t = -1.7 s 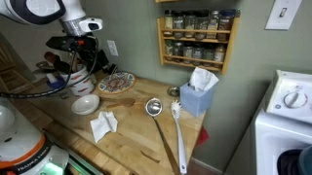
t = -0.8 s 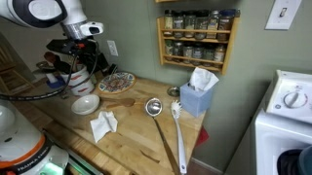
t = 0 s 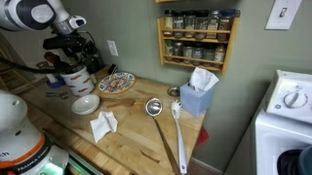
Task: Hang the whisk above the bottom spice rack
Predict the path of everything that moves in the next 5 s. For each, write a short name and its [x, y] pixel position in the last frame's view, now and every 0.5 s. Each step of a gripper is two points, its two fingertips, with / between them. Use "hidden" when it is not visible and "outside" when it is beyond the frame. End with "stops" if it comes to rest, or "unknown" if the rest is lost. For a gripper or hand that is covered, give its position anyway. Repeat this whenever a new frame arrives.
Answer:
gripper: [96, 60]/[80, 62] [108, 68]/[94, 71] [111, 73]/[97, 75] [111, 72]/[97, 75] [116, 74]/[103, 76] [118, 76]/[105, 77] [121, 75]/[108, 77] [123, 77]/[111, 80] [122, 80]/[117, 82] [120, 81]/[119, 81] [121, 82]/[120, 82]

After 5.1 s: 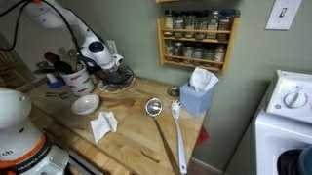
thin metal whisk: [117, 82] [117, 81] [117, 74] [117, 60] [126, 53] [127, 53] [127, 50] [128, 40] [127, 34] [131, 29] [137, 26]
gripper: [122, 82]/[121, 82] [127, 83]/[126, 83] [125, 72]/[124, 72] [128, 54]/[127, 53] [131, 52]/[131, 51] [131, 51]/[131, 51] [131, 50]/[131, 49] [131, 38]/[131, 37] [130, 33]/[130, 32] [133, 28]/[133, 28] [140, 23]/[139, 22]

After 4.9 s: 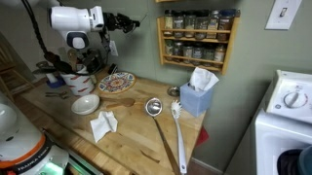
thin metal whisk: [136, 26] [144, 22] [144, 21] [144, 21] [144, 21] [144, 21] [144, 21] [147, 22] [150, 22] [152, 21] [154, 20]
gripper: [139, 24]/[138, 23] [146, 20]/[146, 19] [146, 20]/[146, 20] [146, 20]/[146, 20] [146, 20]/[146, 20] [146, 20]/[146, 20] [146, 20]/[146, 20] [148, 21]/[148, 21] [151, 21]/[150, 20] [152, 20]/[152, 20] [155, 20]/[154, 19]

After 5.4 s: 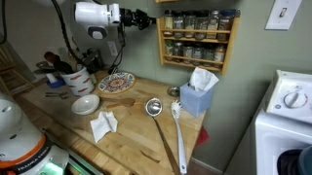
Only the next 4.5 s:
gripper: [156, 21]/[156, 20] [157, 20]/[156, 19] [157, 21]/[157, 20] [157, 22]/[157, 21] [157, 23]/[156, 21] [158, 28]/[155, 22] [157, 30]/[153, 29] [153, 38]/[146, 40] [142, 56]/[133, 59] [135, 64]/[125, 67]

